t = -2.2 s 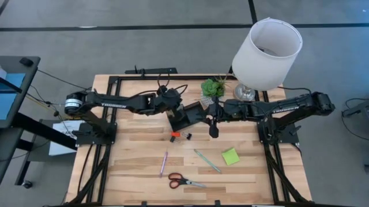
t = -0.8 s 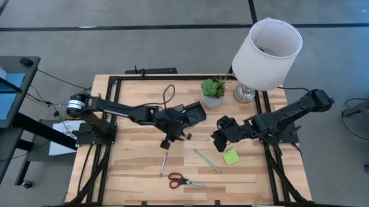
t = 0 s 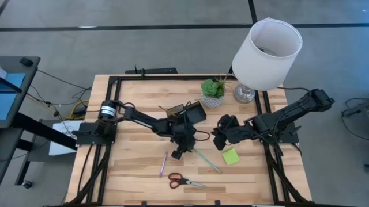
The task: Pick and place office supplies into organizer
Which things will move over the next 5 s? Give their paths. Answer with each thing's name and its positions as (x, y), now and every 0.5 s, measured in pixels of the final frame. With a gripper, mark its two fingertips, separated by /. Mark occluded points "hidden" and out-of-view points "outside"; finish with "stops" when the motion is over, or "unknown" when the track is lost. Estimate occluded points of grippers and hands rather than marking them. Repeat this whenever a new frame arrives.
teal pen: (207, 160) (207, 160) (210, 158) (207, 151) (205, 145) (205, 145) (205, 145) hidden hidden hidden (179, 110)
robot's left gripper: (193, 149)/(191, 151) (196, 150)/(194, 152) (195, 150)/(194, 151) (190, 142)/(190, 142) (189, 140)/(189, 140) (189, 140)/(189, 140) (189, 140)/(189, 140) (189, 140)/(189, 140) (190, 139)/(189, 140) (185, 122)/(185, 124) (158, 89)/(158, 91)
robot's right gripper: (211, 132)/(213, 129) (216, 119)/(219, 117) (216, 118)/(219, 115) (217, 121)/(219, 118) (209, 135)/(211, 132) (200, 142)/(201, 139) (196, 145)/(197, 142) (196, 142)/(197, 139) (196, 143)/(196, 143) (192, 139)/(192, 139) (177, 104)/(177, 103)

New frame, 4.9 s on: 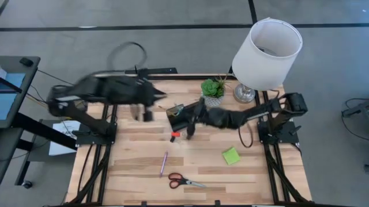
teal pen: (180, 111) (171, 104) (168, 106) (169, 109) (170, 112) stops
robot's left gripper: (166, 94)/(166, 96) (151, 92)/(151, 94) (157, 100)/(157, 102) (159, 99)/(159, 101) (153, 112)/(153, 113) (157, 142)/(157, 143) (163, 156)/(163, 157) (160, 167)/(160, 167) (162, 172)/(163, 173) (166, 174)/(167, 175) (155, 169)/(156, 169)
robot's right gripper: (179, 111)/(179, 110) (168, 99)/(168, 99) (164, 105)/(164, 104) (163, 108)/(164, 106) (164, 114)/(165, 112) (182, 111)/(183, 109) (188, 111)/(189, 109) (185, 106)/(185, 103) (187, 131)/(186, 128) (177, 131)/(176, 128) (176, 131)/(174, 128)

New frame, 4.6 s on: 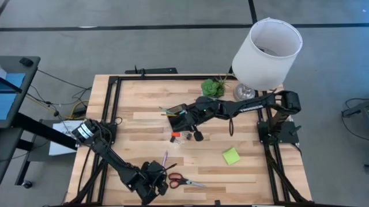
purple pen: (164, 164) (161, 161) (157, 158) (157, 158) (157, 158) (157, 158) (157, 158) (157, 158) (159, 157) (162, 156) (163, 156)
robot's left gripper: (166, 175)/(167, 176) (150, 164)/(151, 164) (147, 147)/(148, 148) (142, 140)/(143, 141) (149, 148)/(149, 152) (151, 151)/(149, 156) (150, 151)/(148, 155) (151, 155)/(149, 159) (160, 154)/(159, 157) (165, 155)/(164, 157) (168, 153)/(168, 156)
robot's right gripper: (176, 132)/(175, 129) (175, 131)/(174, 128) (175, 130)/(174, 127) (176, 132)/(175, 129) (174, 138)/(173, 135) (175, 147)/(173, 144) (174, 144)/(172, 141) (174, 143)/(172, 140) stops

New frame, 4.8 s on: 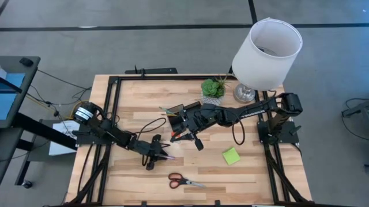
purple pen: (163, 156) (164, 155) (164, 155) (165, 149) (165, 139) (167, 102) hidden hidden hidden (153, 124) (153, 124)
robot's left gripper: (166, 153)/(165, 157) (170, 153)/(170, 157) (170, 155)/(170, 159) (172, 154)/(172, 154) (169, 137)/(169, 138) (170, 109)/(170, 110) (176, 110)/(176, 111) (179, 113)/(179, 114) (179, 109)/(179, 114) (163, 105)/(163, 105) (154, 110)/(154, 111)
robot's right gripper: (174, 141)/(173, 138) (174, 141)/(173, 138) (174, 141)/(173, 138) (174, 137)/(173, 134) (178, 143)/(176, 140) (184, 154)/(183, 152) (194, 147)/(194, 145) (212, 141)/(212, 139) (212, 144)/(213, 142) (211, 140)/(212, 138) (209, 138)/(210, 136)

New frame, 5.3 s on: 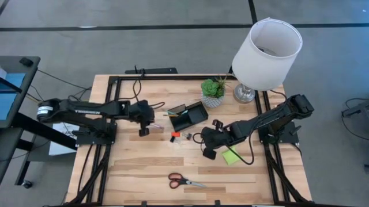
purple pen: (153, 124) (153, 124) (154, 131) (155, 136) hidden hidden (156, 139) stops
robot's left gripper: (154, 120)/(155, 122) (156, 124)/(156, 130) (155, 130)/(155, 132) (158, 135)/(160, 138) (153, 138)/(155, 143) (157, 125)/(159, 129) (158, 117)/(161, 121) (161, 118)/(163, 123) (157, 121)/(159, 125) (139, 140)/(141, 144) (141, 138)/(144, 142)
robot's right gripper: (203, 141)/(204, 138) (200, 142)/(200, 139) (200, 142)/(200, 140) (200, 144)/(201, 141) (200, 146)/(201, 143) (196, 139)/(197, 137) (195, 138)/(196, 135) (195, 138)/(196, 135) (196, 140)/(196, 137) (194, 140)/(195, 137) (193, 139)/(193, 136)

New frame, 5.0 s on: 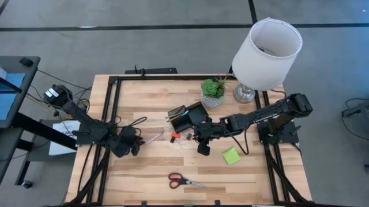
robot's left gripper: (141, 138)/(144, 142) (144, 139)/(146, 143) (146, 140)/(149, 145) (153, 141)/(157, 146) (152, 143)/(156, 148) (150, 143)/(155, 147) (152, 143)/(156, 148) (153, 141)/(157, 145) (154, 140)/(159, 144) (156, 139)/(158, 141) (151, 143)/(152, 144)
robot's right gripper: (193, 139)/(193, 136) (193, 137)/(193, 134) (192, 134)/(193, 132) (192, 134)/(193, 132) (193, 136)/(193, 134) (191, 133)/(191, 131) (188, 126)/(188, 124) (186, 127)/(186, 124) (185, 127)/(185, 125) (185, 129)/(185, 126) (185, 134)/(185, 132)

